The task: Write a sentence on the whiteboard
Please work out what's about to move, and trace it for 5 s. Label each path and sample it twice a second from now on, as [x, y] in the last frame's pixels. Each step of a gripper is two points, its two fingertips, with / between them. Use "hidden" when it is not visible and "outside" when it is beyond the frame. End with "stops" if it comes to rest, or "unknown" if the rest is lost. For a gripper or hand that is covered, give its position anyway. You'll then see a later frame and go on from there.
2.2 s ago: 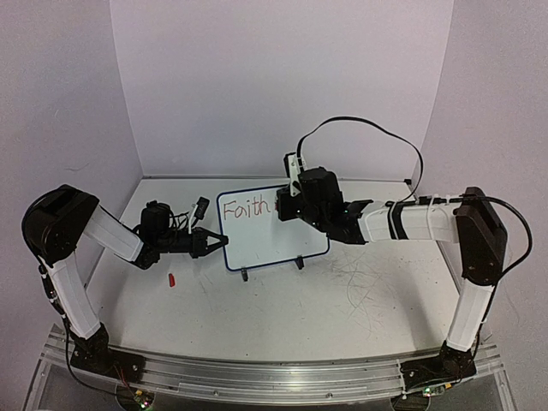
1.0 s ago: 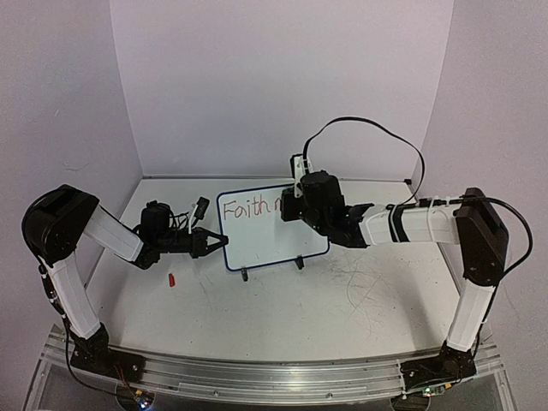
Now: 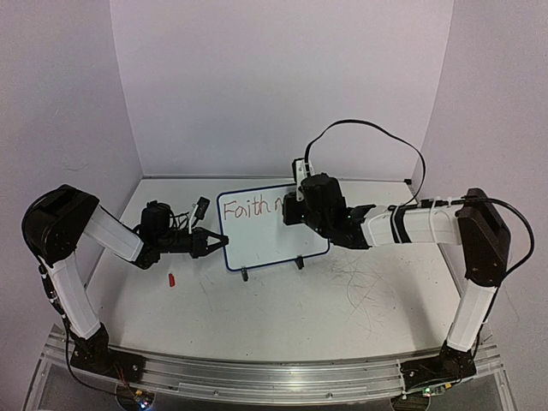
right gripper: [284, 200]/[288, 199] [290, 199]/[293, 197] [295, 195]/[299, 193] [291, 199]/[295, 197] [290, 198]/[293, 196] [289, 197]/[292, 195] [292, 195]/[295, 193] [292, 192]/[296, 191] [290, 191]/[294, 189] [289, 192]/[292, 190] [291, 197]/[294, 196]

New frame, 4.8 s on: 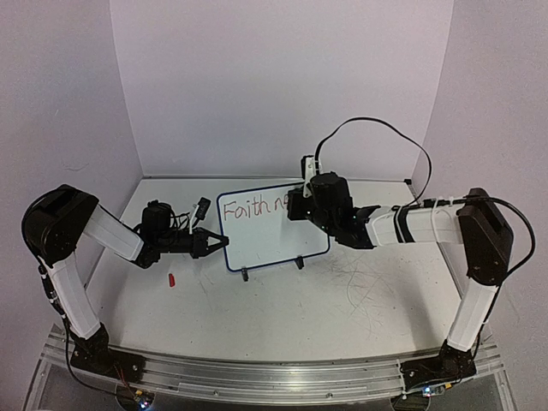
right gripper: [289, 196]/[292, 194] [294, 199]/[297, 197] [300, 193]/[304, 191] [300, 190]/[303, 188] [297, 189]/[301, 188] [296, 189]/[300, 187] [299, 197]/[302, 196] [300, 193]/[304, 192] [301, 188]/[305, 186] [304, 193]/[307, 191] [304, 195]/[308, 193]

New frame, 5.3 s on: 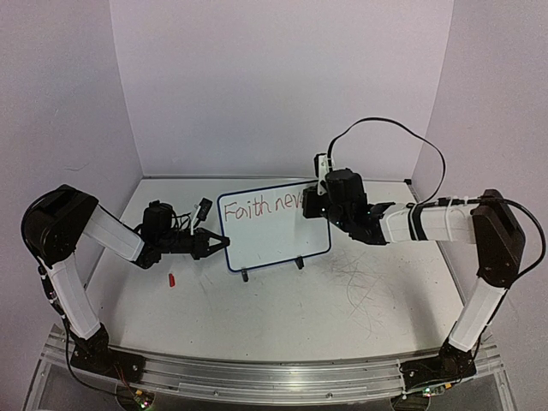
right gripper: [304, 194]/[307, 193] [306, 191]/[309, 190] [307, 187]/[311, 185] [306, 187]/[309, 185] [305, 193]/[308, 191] [307, 195]/[311, 193] [310, 191]/[314, 190] [312, 187]/[317, 186] [313, 185]/[317, 184] [314, 186]/[317, 184] [315, 191]/[318, 189]

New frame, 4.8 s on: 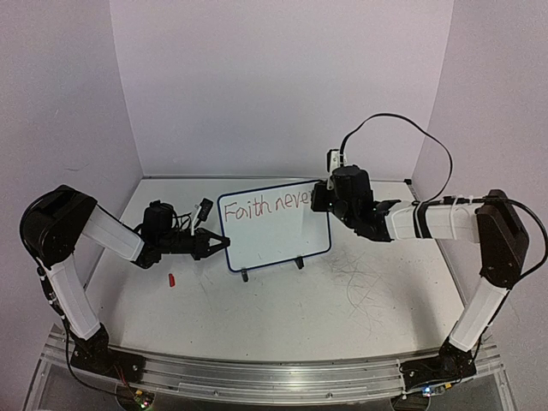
red whiteboard marker: hidden hidden hidden hidden hidden [338, 187] [322, 205] [289, 219] [265, 221] [261, 217] [249, 224]
right gripper: [314, 188]/[318, 187] [315, 194]/[319, 193] [315, 194]/[319, 193] [313, 190]/[317, 188] [312, 185]/[316, 184] [329, 185]/[333, 183] [319, 205]/[324, 202] [286, 219]/[290, 216] [261, 221]/[265, 218] [257, 217]/[261, 214] [245, 223]/[249, 220]

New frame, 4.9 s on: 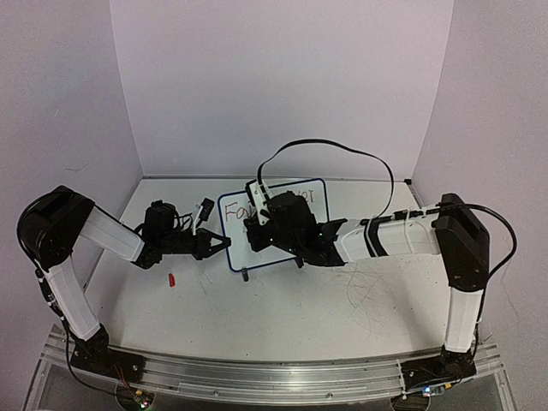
red whiteboard marker: [248, 225] [251, 219] [250, 220] [249, 220] [246, 223] hidden hidden [246, 240] [243, 232] hidden hidden
right gripper: [244, 224]/[248, 222] [246, 218]/[251, 216] [246, 219]/[250, 216] [245, 219]/[249, 217] [243, 222]/[246, 220] [240, 228]/[243, 226] [238, 242]/[241, 239] [241, 241]/[245, 238] [239, 231]/[243, 228] [235, 230]/[239, 228] [241, 231]/[245, 229]

